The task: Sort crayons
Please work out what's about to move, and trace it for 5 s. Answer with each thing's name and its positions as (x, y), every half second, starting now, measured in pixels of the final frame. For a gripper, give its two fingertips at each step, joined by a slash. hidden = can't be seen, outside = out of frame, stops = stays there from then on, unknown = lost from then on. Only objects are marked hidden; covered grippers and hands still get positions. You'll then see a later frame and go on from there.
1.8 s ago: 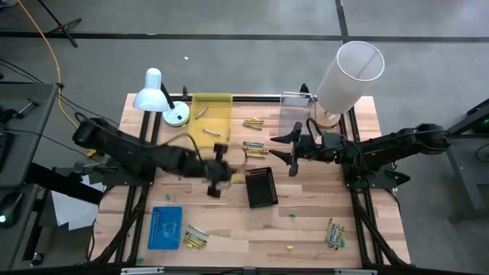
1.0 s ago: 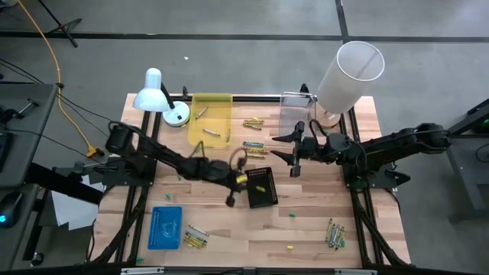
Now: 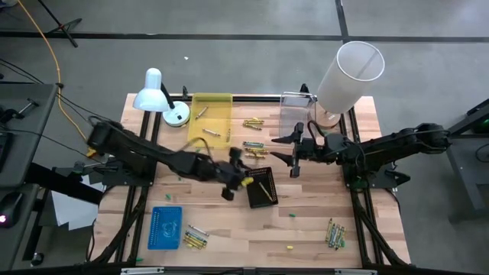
yellow crayon: (329, 230) (329, 230) (329, 230) (329, 230) (329, 230) (329, 230) (329, 230) (329, 228) hidden hidden (248, 160)
robot's left gripper: (252, 169)/(250, 178) (226, 157)/(227, 167) (223, 155)/(224, 164) (222, 159)/(223, 169) (223, 159)/(224, 168) (223, 159)/(224, 169) (223, 159)/(224, 169) (223, 159)/(224, 169) (212, 150)/(214, 160) (205, 164)/(203, 174) (213, 155)/(212, 164)
robot's right gripper: (270, 152)/(271, 141) (272, 159)/(272, 148) (302, 187)/(307, 180) (327, 220)/(336, 218) (327, 227)/(336, 224) (323, 224)/(332, 222) (321, 221)/(327, 220) (322, 215)/(322, 215) (318, 197)/(318, 197) (291, 180)/(291, 180) (258, 156)/(258, 156)

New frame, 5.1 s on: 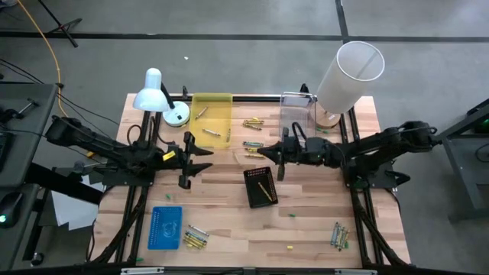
yellow crayon: (236, 157) (236, 154) (236, 154) hidden hidden hidden hidden hidden (248, 153) (231, 171) (209, 193)
robot's left gripper: (214, 153)/(213, 163) (219, 150)/(220, 159) (219, 148)/(219, 157) (206, 158)/(204, 168) (205, 157)/(204, 167) (205, 157)/(204, 167) (205, 157)/(204, 167) (205, 154)/(204, 164) (205, 149)/(205, 159) stops
robot's right gripper: (257, 151)/(257, 151) (258, 149)/(258, 149) (242, 148)/(242, 148) (234, 151)/(236, 148) (234, 153)/(239, 148) (233, 156)/(238, 151) (238, 152)/(238, 152) (249, 144)/(249, 144) (253, 153)/(253, 153) (247, 161)/(247, 161) (218, 190)/(218, 190)

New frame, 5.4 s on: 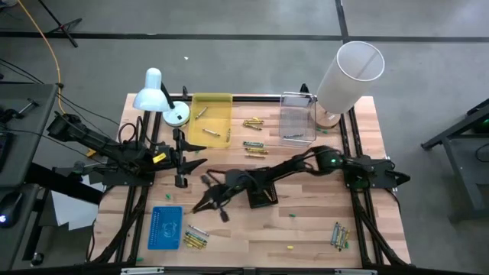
yellow crayon: (192, 212) (183, 215) (175, 219) (169, 221) (168, 222) (168, 223) (166, 224) (163, 227) (162, 230) stops
robot's left gripper: (206, 148)/(207, 158) (207, 148)/(208, 158) (206, 146)/(208, 156) (206, 142)/(208, 152) (207, 143)/(209, 153) (207, 143)/(209, 153) (207, 143)/(209, 153) (208, 145)/(210, 154) (201, 152)/(201, 162) (196, 156)/(195, 167) (195, 155)/(195, 165)
robot's right gripper: (193, 212)/(193, 212) (180, 222)/(180, 222) (175, 218)/(175, 218) (172, 223)/(172, 222) (173, 222)/(173, 222) (171, 224)/(171, 224) (171, 221)/(170, 218) (172, 215)/(169, 207) (182, 205)/(179, 197) (221, 190)/(217, 183) (253, 165)/(253, 155)

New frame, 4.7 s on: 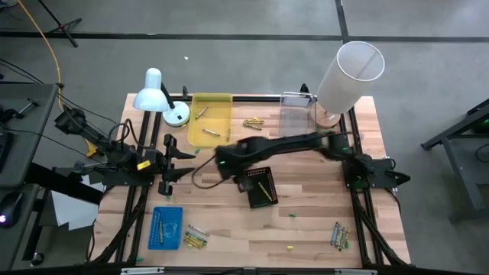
yellow crayon: (161, 232) (161, 232) hidden hidden hidden hidden hidden hidden hidden (175, 233) (175, 232)
blue basket: (165, 228) (165, 228) (165, 228) (164, 228) (165, 228) (166, 228) (170, 228) (176, 229) (179, 229) stops
robot's left gripper: (195, 157)/(195, 168) (201, 155)/(201, 165) (200, 183)/(200, 184) (146, 209)/(146, 209) (145, 230)/(145, 230) (142, 225)/(142, 225) (148, 228)/(148, 228) (156, 230)/(156, 230) (160, 230)/(160, 230) (155, 210)/(155, 210) (219, 174)/(219, 174)
robot's right gripper: (234, 179)/(231, 172) (263, 165)/(264, 156) (268, 161)/(270, 152) stops

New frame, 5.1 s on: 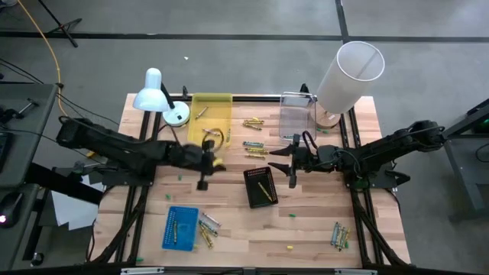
blue crayon: (253, 144) (253, 144) (253, 144) (253, 144) (253, 143) (253, 143) (252, 142) hidden hidden hidden (232, 151)
robot's left gripper: (226, 170)/(226, 170) (232, 150)/(232, 150) (245, 145)/(245, 149) (246, 140)/(246, 146) (244, 143)/(244, 149) (244, 146)/(243, 151) (244, 148)/(243, 149) (244, 146)/(244, 146) (246, 147)/(246, 147) (237, 148)/(237, 148) (217, 154)/(217, 154)
robot's right gripper: (268, 163)/(269, 154) (268, 158)/(270, 150) (268, 150)/(270, 142) stops

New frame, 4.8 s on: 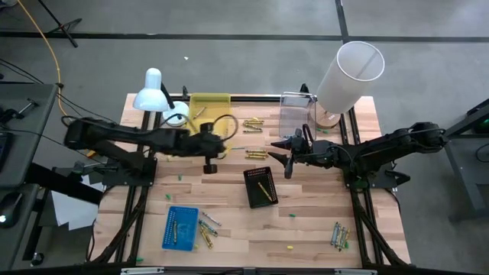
blue crayon: (235, 148) (226, 155) (224, 154) (225, 152) (248, 143) (271, 128) (283, 120) (289, 118) stops
robot's left gripper: (225, 148)/(225, 148) (213, 157)/(213, 157) (212, 154)/(212, 154) (213, 154)/(213, 154) (240, 144)/(240, 144) (265, 128)/(265, 128) (283, 118)/(283, 118) (283, 114)/(284, 120) (251, 113)/(253, 122) (220, 142)/(221, 151) (221, 148)/(221, 157)

